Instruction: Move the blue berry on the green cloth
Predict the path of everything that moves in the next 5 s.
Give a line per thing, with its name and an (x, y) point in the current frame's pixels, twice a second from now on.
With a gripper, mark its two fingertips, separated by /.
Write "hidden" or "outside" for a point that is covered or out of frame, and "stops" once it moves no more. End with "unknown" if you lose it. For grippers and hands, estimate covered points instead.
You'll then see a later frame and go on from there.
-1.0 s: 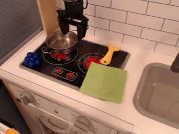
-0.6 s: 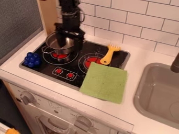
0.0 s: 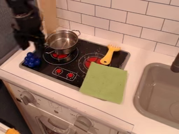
blue toy berry: (32, 60) (32, 60) (30, 63) (28, 65) (26, 69) (25, 69) (24, 69) (26, 67) (39, 55) (87, 57) (101, 74)
black robot gripper: (25, 50)/(39, 57) (19, 52)/(35, 58) (22, 60)/(37, 65) (31, 58)/(42, 62) (45, 51)/(49, 53) (34, 59)/(42, 61) (23, 66)/(35, 70) (17, 70)/(33, 75) (32, 57)/(47, 60) (79, 57)/(93, 67) (90, 67)/(105, 80)

